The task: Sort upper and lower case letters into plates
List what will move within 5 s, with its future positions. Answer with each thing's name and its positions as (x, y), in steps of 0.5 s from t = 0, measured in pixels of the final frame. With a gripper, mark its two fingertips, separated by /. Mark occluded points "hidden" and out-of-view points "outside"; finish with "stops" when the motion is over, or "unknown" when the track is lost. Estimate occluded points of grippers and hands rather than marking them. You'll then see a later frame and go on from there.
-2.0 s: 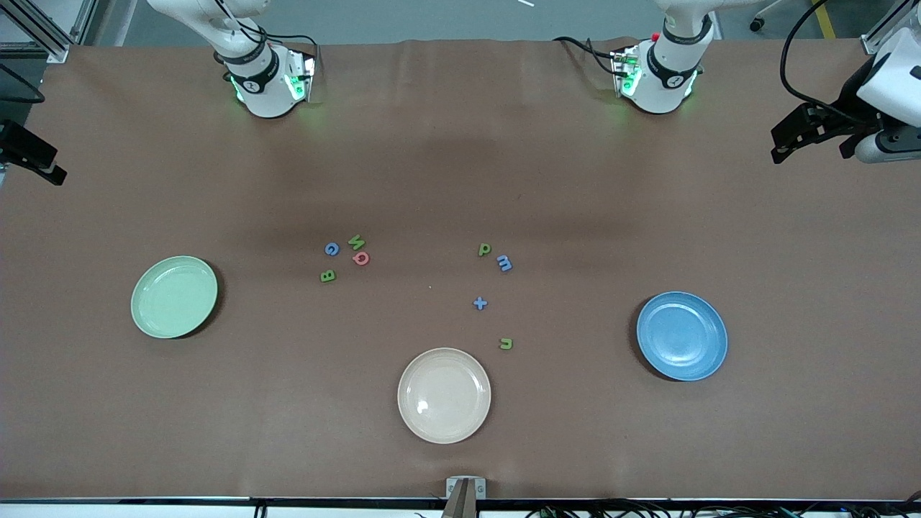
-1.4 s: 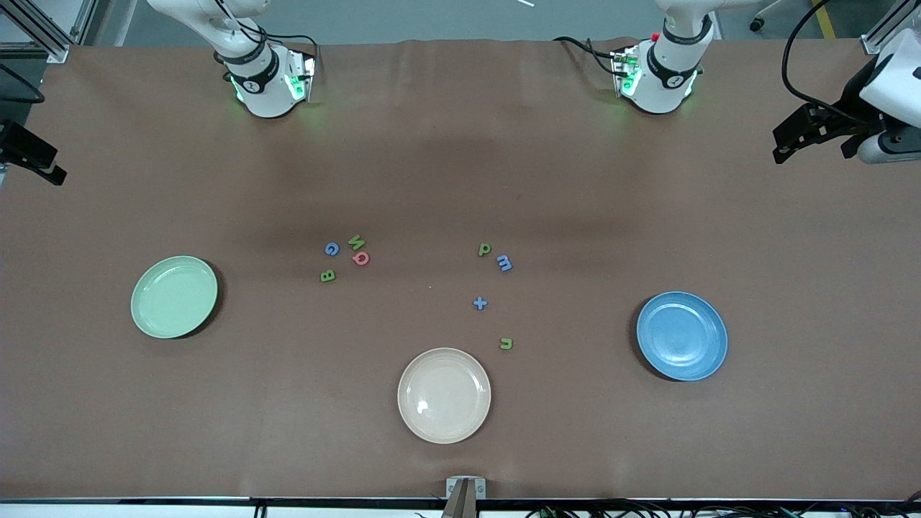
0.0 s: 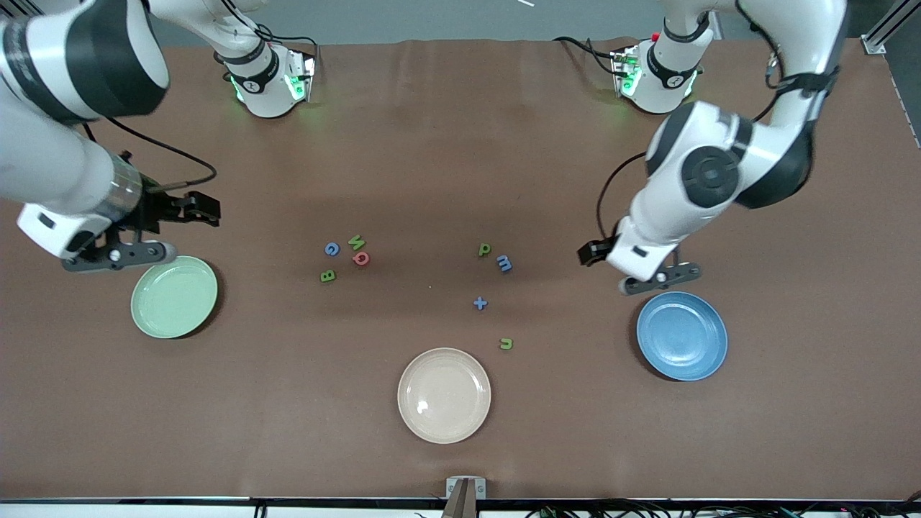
blue letter m: (504, 262) (504, 262) hidden hidden hidden hidden hidden hidden hidden hidden (685, 332)
robot's left gripper: (588, 262)/(631, 252) (528, 272)/(564, 258) (502, 272)/(525, 259) (497, 271)/(514, 261) (517, 278)/(526, 272) (616, 320)/(626, 312) (687, 331)/(697, 323) (710, 329)/(720, 321) (706, 331)/(714, 324) (675, 342)/(693, 322) (601, 355)/(616, 320)
robot's right gripper: (162, 228)/(216, 221) (242, 264)/(287, 256) (286, 272)/(326, 266) (297, 276)/(335, 271) (307, 282)/(339, 277) (313, 282)/(337, 279) (314, 281)/(337, 278) (316, 281)/(335, 279) (318, 282)/(331, 279) (229, 287)/(243, 282) (162, 279)/(175, 275)

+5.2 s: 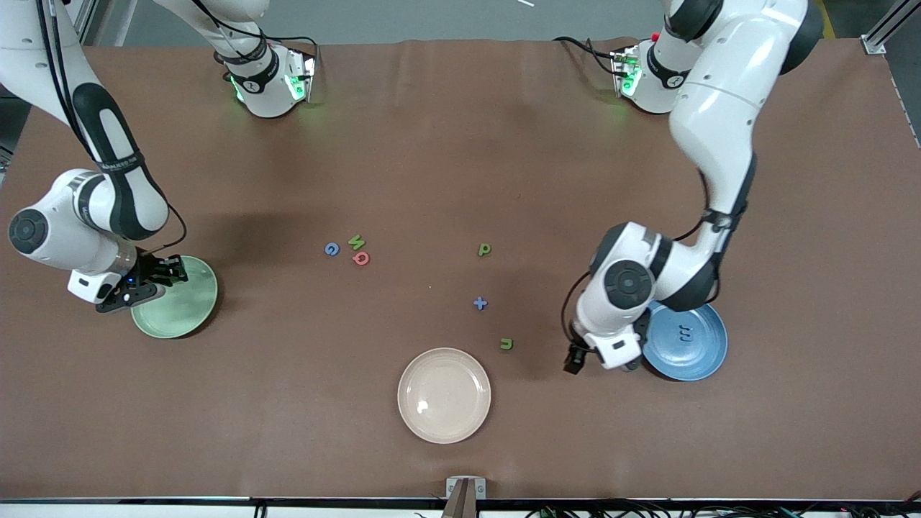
green letter u: (505, 342) (505, 342) (505, 342) (505, 342) (505, 342) (572, 336) (648, 328) (663, 319) stops
robot's left gripper: (569, 363)/(580, 326) (517, 360)/(521, 323) (510, 356)/(509, 328) (508, 356)/(506, 329) (506, 350)/(506, 340) (547, 365)/(547, 354) (648, 335)/(652, 325) (664, 325)/(670, 313) (641, 335)/(657, 301) (541, 314)/(562, 282) (496, 328)/(510, 292)
robot's right gripper: (171, 283)/(184, 278) (170, 283)/(185, 278) (157, 289)/(192, 274) (185, 264)/(224, 258) (221, 251)/(260, 255) (271, 237)/(309, 247) (303, 234)/(336, 247) (314, 235)/(345, 249) (319, 235)/(345, 247) (323, 239)/(343, 249) (328, 245)/(339, 250)

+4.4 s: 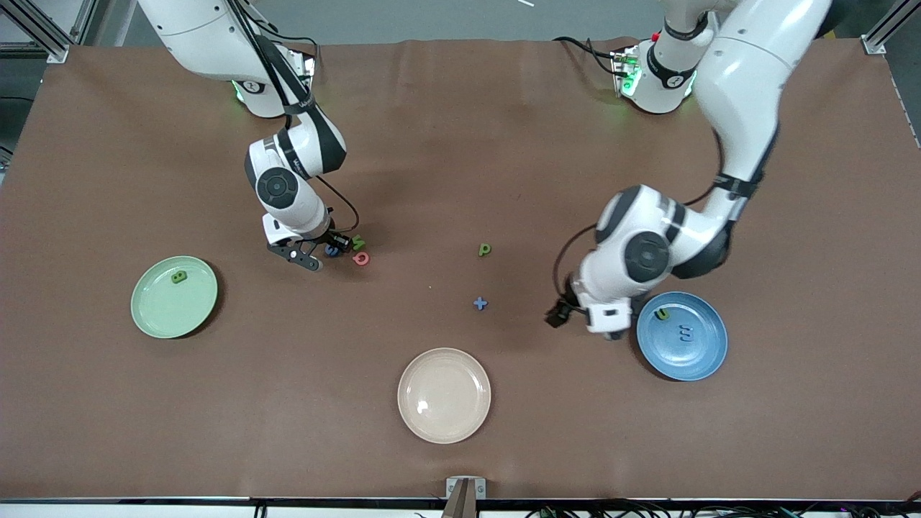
blue letter G: (331, 249) (331, 250) (329, 252) (283, 265) (236, 278) (191, 291) (194, 292) hidden (194, 292) stops
robot's left gripper: (552, 316)/(574, 283) (499, 326)/(514, 291) (476, 325)/(487, 290) (474, 316)/(482, 291) (477, 310)/(479, 303) (513, 325)/(514, 324) (513, 320)/(517, 297) (513, 316)/(518, 294) (514, 315)/(519, 296) (519, 314)/(521, 304) (573, 321)/(576, 311)
robot's right gripper: (323, 239)/(344, 249) (329, 245)/(340, 250) (327, 246)/(339, 251) (265, 251)/(278, 254) (194, 269)/(207, 269) (185, 289)/(197, 287) (179, 292)/(208, 286) (207, 256)/(247, 254) (309, 231)/(349, 226) (339, 238)/(375, 225) (334, 246)/(366, 232)

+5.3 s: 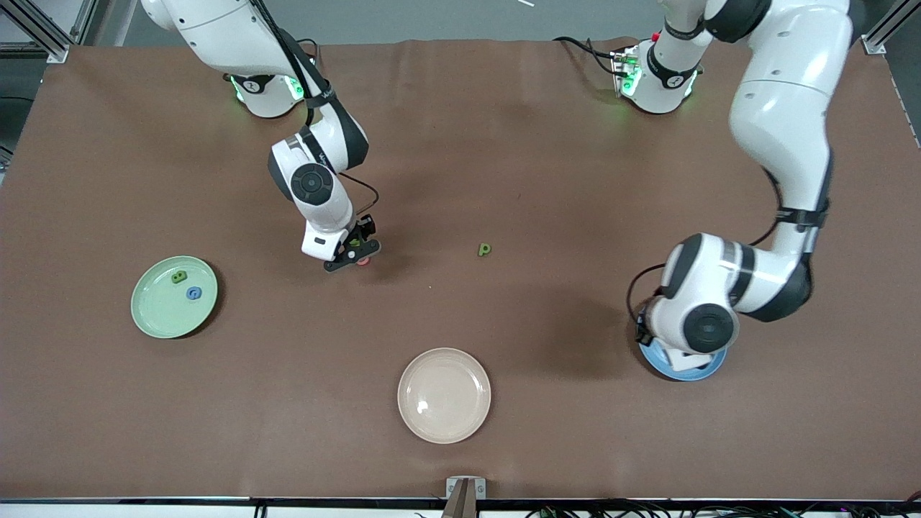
green letter N: (355, 242) (355, 242) (355, 242) hidden hidden hidden hidden hidden hidden (168, 302) (172, 301)
robot's left gripper: (644, 316)/(648, 306) (689, 329)/(697, 317) (646, 329)/(666, 294) (554, 302)/(574, 269) (504, 279)/(519, 249) (484, 263)/(498, 237) (478, 260)/(490, 237) (477, 258)/(487, 241) (488, 272)/(494, 260) (562, 320)/(568, 306) (646, 339)/(652, 325)
robot's right gripper: (338, 252)/(364, 240) (341, 252)/(364, 242) (341, 250)/(364, 239) (342, 248)/(362, 239) (348, 246)/(360, 240) (318, 242)/(331, 237) (216, 256)/(230, 251) (146, 278)/(162, 275) (149, 305)/(164, 302) (161, 304)/(175, 301) (159, 306)/(186, 301)

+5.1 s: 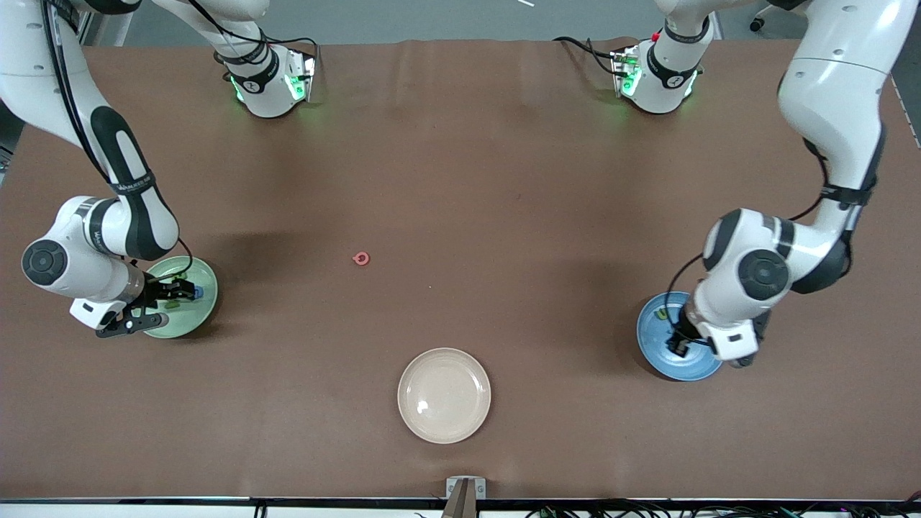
robot's left gripper: (670, 344)/(676, 329) (688, 350)/(699, 326) (720, 336)/(752, 306) (790, 284)/(843, 261) (828, 227)/(895, 212) (843, 179)/(908, 170) (830, 173)/(894, 165) (822, 172)/(886, 165) (823, 175)/(887, 168) (796, 174)/(857, 171) (800, 184)/(860, 181)
robot's right gripper: (157, 305)/(190, 297) (200, 279)/(241, 272) (293, 256)/(333, 254) (327, 251)/(366, 251) (336, 248)/(372, 250) (351, 249)/(384, 252) (346, 256)/(375, 259) (351, 259)/(371, 261) (353, 261)/(369, 263) (302, 269)/(319, 269) (183, 282)/(200, 277)

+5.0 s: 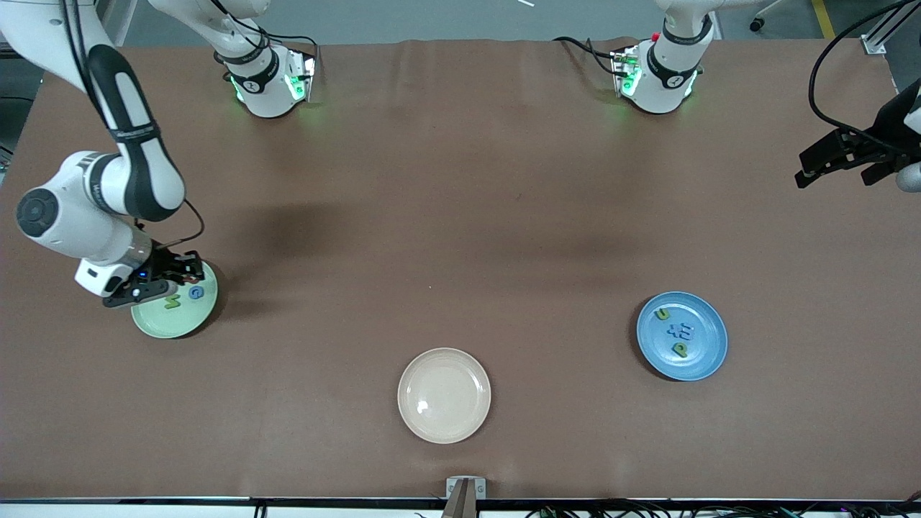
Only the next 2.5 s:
robot's right gripper: (187, 282)/(205, 277) (178, 283)/(194, 277) (182, 285)/(198, 279) (167, 280)/(203, 272) (145, 239)/(187, 235) (62, 188)/(117, 186)

